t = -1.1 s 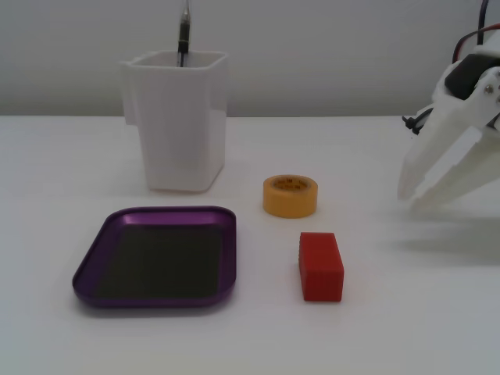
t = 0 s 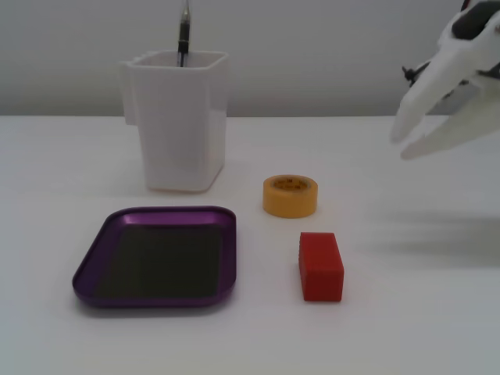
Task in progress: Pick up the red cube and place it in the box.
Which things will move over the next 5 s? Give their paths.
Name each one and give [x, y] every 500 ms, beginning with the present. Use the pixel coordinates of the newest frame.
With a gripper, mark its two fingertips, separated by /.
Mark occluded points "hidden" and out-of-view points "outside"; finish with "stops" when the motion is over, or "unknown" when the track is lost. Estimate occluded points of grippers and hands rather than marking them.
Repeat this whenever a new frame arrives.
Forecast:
red block: [321, 266] [321, 266] [321, 266] [323, 266] [328, 266] [341, 266] [350, 264] [235, 105] [195, 173] [191, 209] [182, 226]
gripper: [405, 155]/[403, 152] [361, 128]/[342, 123] [350, 223]/[312, 225] [351, 232]/[306, 236] [361, 261]/[318, 265] [367, 279]/[325, 285] [357, 270]/[345, 271] [238, 125]/[227, 121] [208, 189]/[198, 187] [207, 220]/[197, 218] [205, 229]/[187, 225]

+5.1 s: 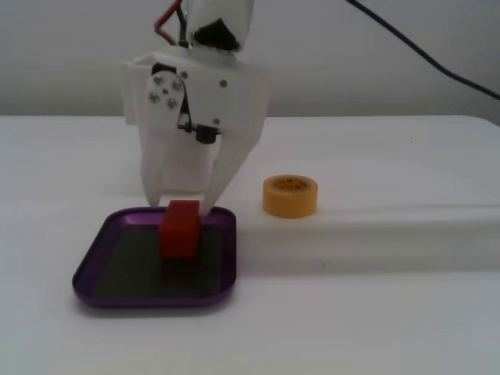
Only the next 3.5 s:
gripper: [200, 216]/[175, 211] outside outside [400, 99]/[376, 82] [412, 184]/[392, 168] [421, 218]/[399, 203] [434, 235]/[433, 234] [434, 236]/[434, 236]

